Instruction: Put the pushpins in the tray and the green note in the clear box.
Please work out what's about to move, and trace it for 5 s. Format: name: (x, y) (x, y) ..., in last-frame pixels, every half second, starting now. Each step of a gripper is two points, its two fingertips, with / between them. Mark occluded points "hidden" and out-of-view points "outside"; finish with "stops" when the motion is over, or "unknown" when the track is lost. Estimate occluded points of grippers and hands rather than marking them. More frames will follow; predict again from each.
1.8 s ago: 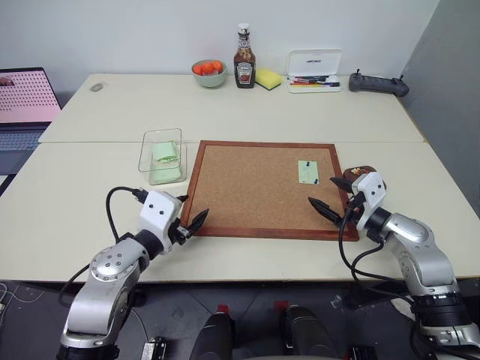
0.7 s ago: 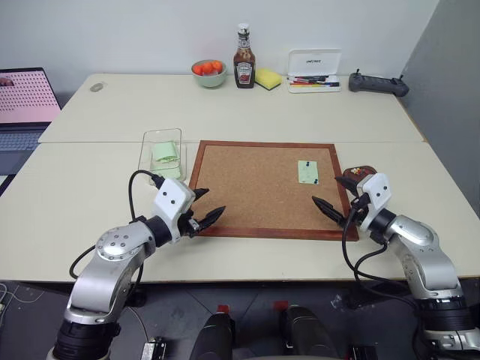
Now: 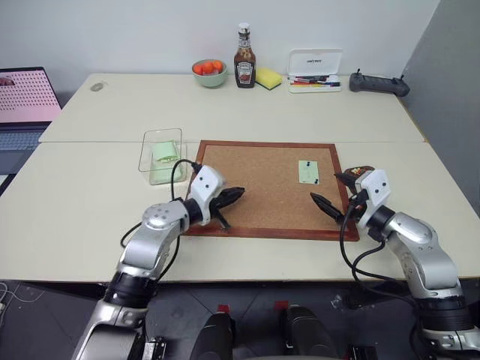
dark pushpin: (308, 164) (308, 164) (308, 164) (308, 164) (312, 161) (328, 151) (362, 176) (362, 178) (362, 178) hidden hidden
left gripper: (244, 188)/(245, 191) (263, 191)/(264, 193) (264, 191)/(265, 193) stops
right gripper: (310, 193)/(335, 175) (301, 184)/(324, 166) (304, 177)/(319, 165) (307, 170)/(314, 163) (312, 163)/(314, 161) (328, 152)/(330, 149) (361, 178)/(364, 175) (360, 184)/(368, 174) (353, 184)/(365, 165) (325, 184)/(342, 166) (312, 185)/(324, 174)

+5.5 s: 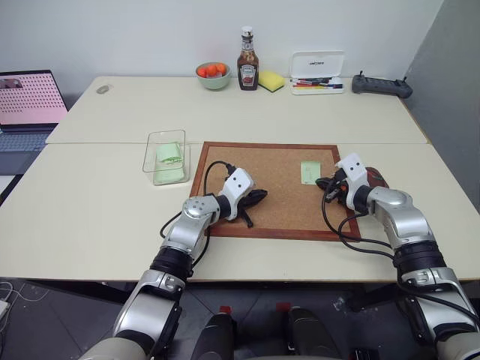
green paper note: (310, 173) (310, 173) (310, 173) (310, 173) (310, 173) (310, 173) (310, 173) (312, 173) (310, 156) (304, 155) (297, 158)
dark pushpin: (317, 182) (332, 184) (352, 186) (367, 188) (366, 186) hidden hidden hidden hidden hidden hidden
left gripper: (267, 191)/(268, 193) (267, 191)/(268, 193) (268, 191)/(269, 193) (268, 191)/(269, 193) (268, 191)/(269, 193) (268, 191)/(269, 193) (268, 191)/(269, 193) (268, 191)/(269, 193) (268, 191)/(269, 193) (255, 175)/(266, 180) (257, 156)/(271, 161)
right gripper: (316, 183)/(317, 180) (331, 185)/(333, 182) (351, 188)/(353, 185) (366, 190)/(371, 184) (356, 184)/(371, 171) (309, 183)/(328, 167) (302, 184)/(313, 175) (303, 183)/(306, 179) (303, 166)/(305, 163) (297, 168)/(299, 164) (291, 172)/(293, 169)

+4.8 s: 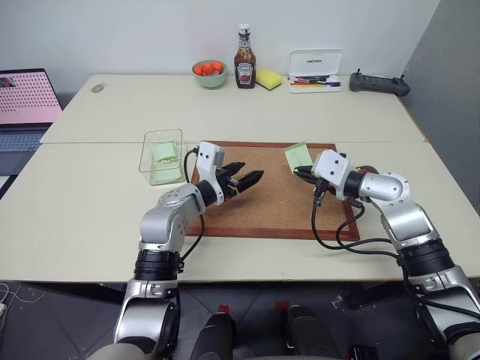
green paper note: (299, 157) (295, 158) (289, 154) (289, 155) (290, 156) (283, 157) (284, 159) (284, 164) (283, 164) (282, 161) (248, 147)
left gripper: (245, 163)/(263, 171) (275, 147)/(283, 147) (296, 151)/(300, 153) (293, 151)/(295, 153) (293, 154)/(294, 155) (287, 155)/(289, 157) (288, 157)/(289, 159) (286, 159)/(287, 161) (284, 159)/(285, 161) (283, 156)/(285, 158) (250, 142)/(251, 144)
right gripper: (293, 172)/(295, 169) (288, 173)/(289, 170) (284, 171)/(286, 168) (283, 172)/(285, 169) (283, 172)/(286, 168) (288, 160)/(290, 155) (290, 155)/(292, 151) (304, 158)/(307, 154) (364, 182)/(366, 179) (364, 186)/(372, 177) (332, 176)/(347, 156)

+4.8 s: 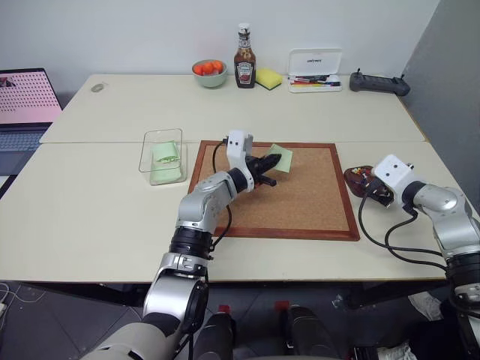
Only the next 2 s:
green paper note: (279, 158) (203, 129) (161, 140) (163, 148) (164, 151)
left gripper: (281, 154)/(282, 155) (204, 124)/(205, 126) (161, 134)/(163, 136) (149, 141)/(168, 141) (150, 138)/(176, 137)
right gripper: (359, 185)/(373, 172) (291, 163)/(307, 132) (264, 175)/(277, 145) (263, 177)/(276, 146) (266, 175)/(281, 146)

